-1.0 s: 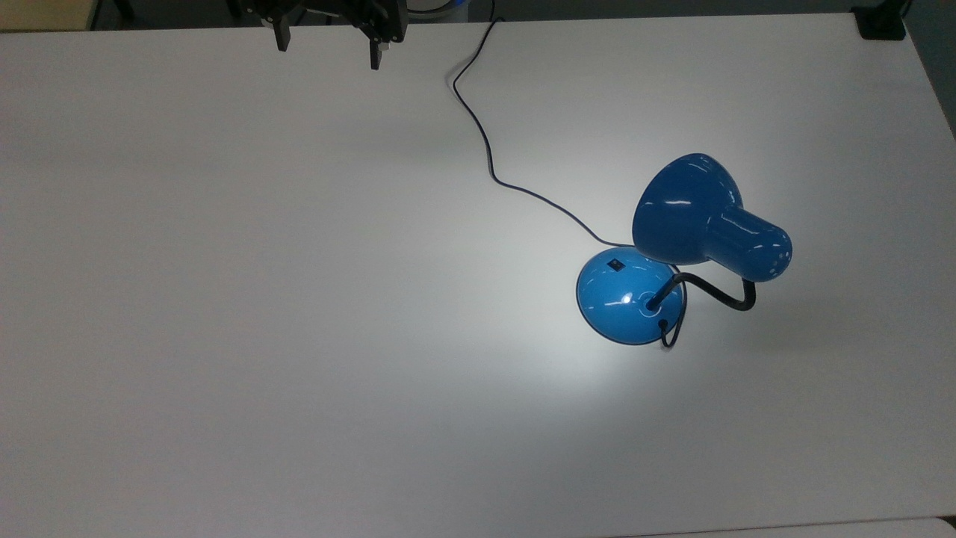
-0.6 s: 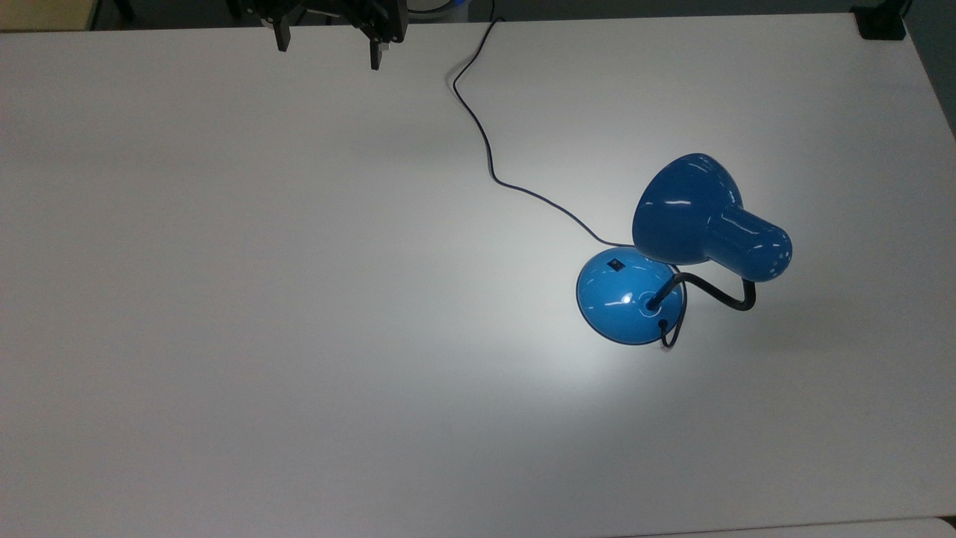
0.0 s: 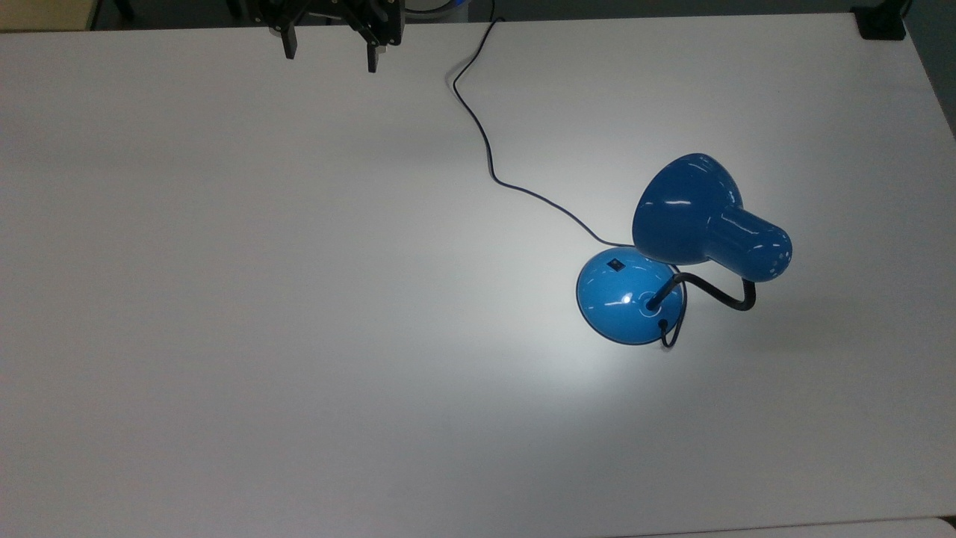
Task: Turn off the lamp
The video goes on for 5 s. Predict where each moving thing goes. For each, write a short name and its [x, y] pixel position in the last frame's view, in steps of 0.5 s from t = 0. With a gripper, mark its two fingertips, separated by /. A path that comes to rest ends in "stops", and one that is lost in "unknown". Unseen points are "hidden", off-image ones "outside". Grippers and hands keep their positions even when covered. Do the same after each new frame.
gripper: [296, 56]/[371, 70] [333, 71]/[339, 72] [356, 80]/[357, 80] [455, 139]/[455, 139] [522, 190]/[522, 189] [588, 239]/[588, 239] [606, 272]/[606, 272] [607, 272]/[607, 272] [618, 265]/[619, 265] stops

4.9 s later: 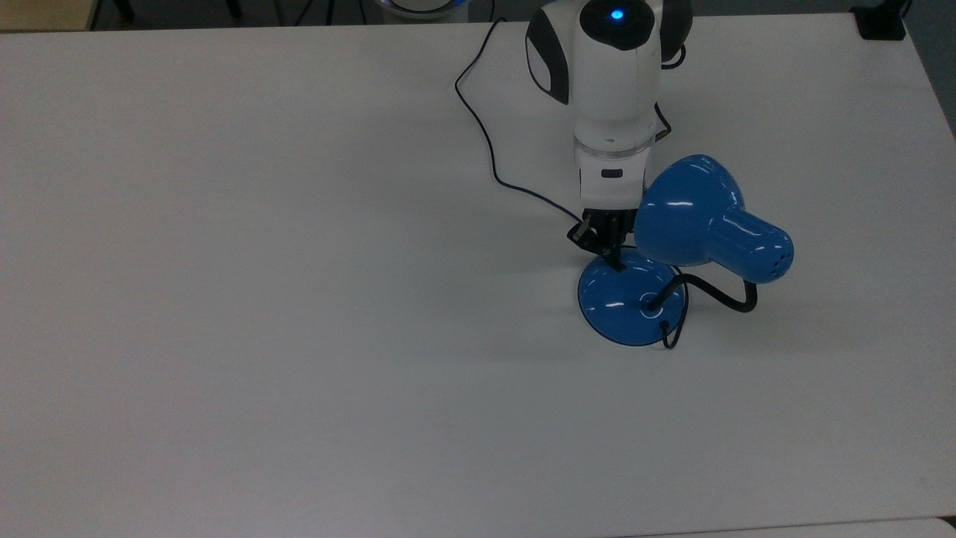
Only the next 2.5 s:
gripper: [613, 264]/[613, 263] [564, 246]/[564, 245] [410, 169]/[410, 169] [345, 83]/[348, 84] [327, 78]/[361, 85] [289, 50]/[370, 68]

